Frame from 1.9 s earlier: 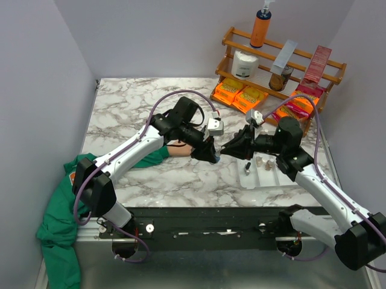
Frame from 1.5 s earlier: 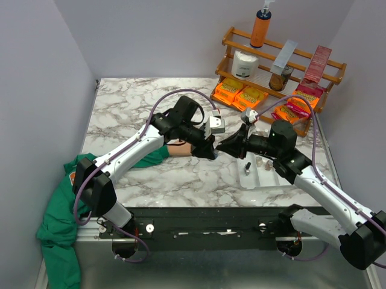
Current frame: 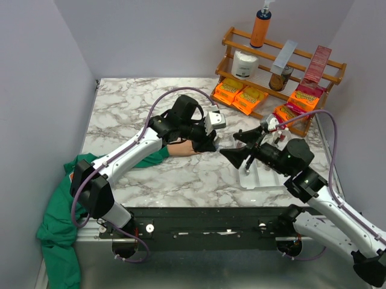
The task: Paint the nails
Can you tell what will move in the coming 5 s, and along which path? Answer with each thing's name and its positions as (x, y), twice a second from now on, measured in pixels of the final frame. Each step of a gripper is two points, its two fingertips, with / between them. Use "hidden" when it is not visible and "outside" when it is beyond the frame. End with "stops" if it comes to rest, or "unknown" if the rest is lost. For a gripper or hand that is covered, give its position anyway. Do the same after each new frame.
blue nail polish bottle: (217, 143) (216, 151) (216, 157) (219, 150) (219, 142) (219, 137) (219, 138) (219, 145) (217, 158) (217, 160) (216, 161)
robot's left gripper: (215, 146)/(216, 150) (216, 157)/(215, 161) (216, 158)/(215, 162) (216, 154)/(216, 158) (218, 145)/(219, 149) (216, 140)/(218, 144) (216, 136)/(217, 140) (219, 147)/(219, 151) (216, 160)/(215, 164) (217, 163)/(216, 168) (217, 164)/(215, 168)
robot's right gripper: (221, 148)/(233, 134) (218, 153)/(219, 138) (218, 155)/(218, 146) (218, 149)/(218, 147) (219, 139)/(220, 138) (218, 134)/(220, 133) (219, 132)/(231, 130) (227, 147)/(236, 129) (222, 161)/(219, 142) (220, 161)/(217, 149) (215, 160)/(214, 158)

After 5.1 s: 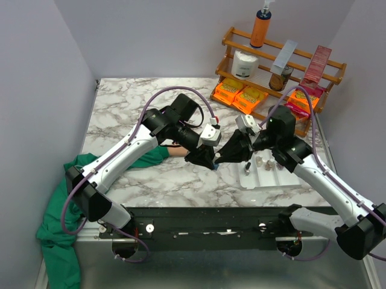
blue nail polish bottle: (216, 161) (219, 151) (217, 143) (215, 136) (214, 135) (215, 152) (215, 158) (215, 160) (218, 146) (218, 134) (217, 130)
robot's left gripper: (217, 164)/(215, 168) (219, 151)/(219, 155) (216, 138)/(218, 142) (214, 135)/(216, 139) (213, 135)/(215, 139) (215, 155)/(215, 159) (214, 162)/(213, 166) (215, 161)/(214, 166) (217, 149)/(217, 153) (217, 136)/(218, 140) (215, 131)/(217, 135)
robot's right gripper: (215, 160)/(214, 157) (218, 147)/(219, 144) (217, 133)/(219, 132) (216, 130)/(219, 130) (213, 135)/(229, 126) (221, 157)/(225, 135) (218, 160)/(215, 148) (215, 157)/(215, 154) (217, 144)/(218, 142) (219, 130)/(220, 129) (216, 125)/(222, 124)

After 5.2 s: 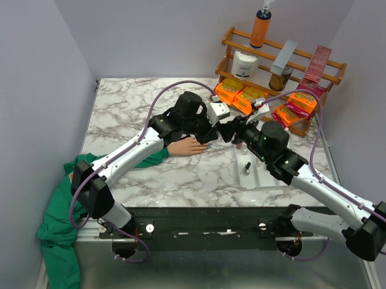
blue nail polish bottle: (217, 131) (218, 142) (216, 159) (216, 163) (217, 158) (218, 141) (216, 133) (216, 134) (216, 147) (214, 164) (213, 169)
robot's left gripper: (216, 133)/(218, 137) (219, 147)/(219, 151) (216, 164)/(214, 168) (217, 165)/(215, 169) (218, 161)/(217, 166) (218, 140)/(219, 144) (214, 135)/(216, 139) (215, 136)/(217, 139) (216, 152)/(216, 156) (214, 169)/(212, 173) (214, 171)/(212, 175)
robot's right gripper: (218, 124)/(228, 121) (224, 142)/(230, 127) (224, 158)/(221, 145) (218, 163)/(214, 154) (216, 154)/(216, 154) (218, 133)/(218, 133) (216, 127)/(216, 127) (215, 128)/(233, 121) (221, 165)/(224, 142) (216, 166)/(214, 153) (215, 168)/(213, 162)

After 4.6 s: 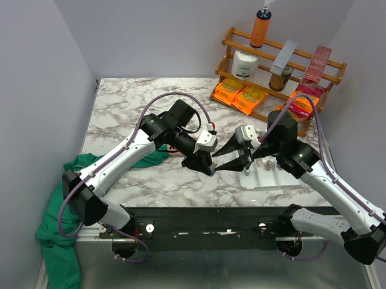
blue nail polish bottle: (213, 169) (213, 169) (218, 155) (222, 133) (223, 134) (224, 136) (249, 140) (263, 152) (267, 160) hidden (266, 148)
robot's left gripper: (214, 170)/(212, 174) (214, 171)/(212, 175) (219, 153)/(219, 158) (220, 136)/(222, 140) (221, 136)/(223, 139) (213, 128)/(221, 142) (200, 119)/(210, 137) (177, 120)/(189, 135) (175, 114)/(188, 129) stops
robot's right gripper: (215, 168)/(212, 156) (214, 167)/(213, 163) (220, 147)/(221, 145) (222, 130)/(225, 129) (224, 129)/(226, 129) (229, 129)/(231, 128) (257, 131)/(259, 131) (269, 153)/(271, 154) (271, 149)/(273, 149) (274, 138)/(276, 138) (269, 141)/(271, 141)

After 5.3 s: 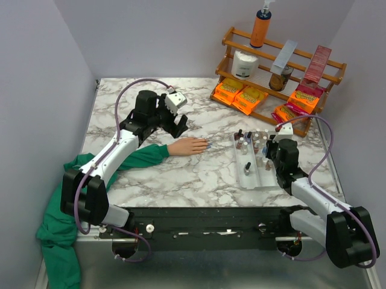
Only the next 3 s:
robot's left gripper: (175, 113)/(187, 127) (173, 110)/(186, 124) (173, 109)/(185, 123) (170, 111)/(184, 124) (134, 123)/(153, 131) (124, 138)/(144, 142) (124, 135)/(144, 138)
robot's right gripper: (269, 142)/(272, 142) (269, 144)/(271, 144) (266, 142)/(274, 142) (264, 137)/(279, 136) (262, 132)/(283, 128) (260, 137)/(281, 133) (261, 140)/(282, 136)

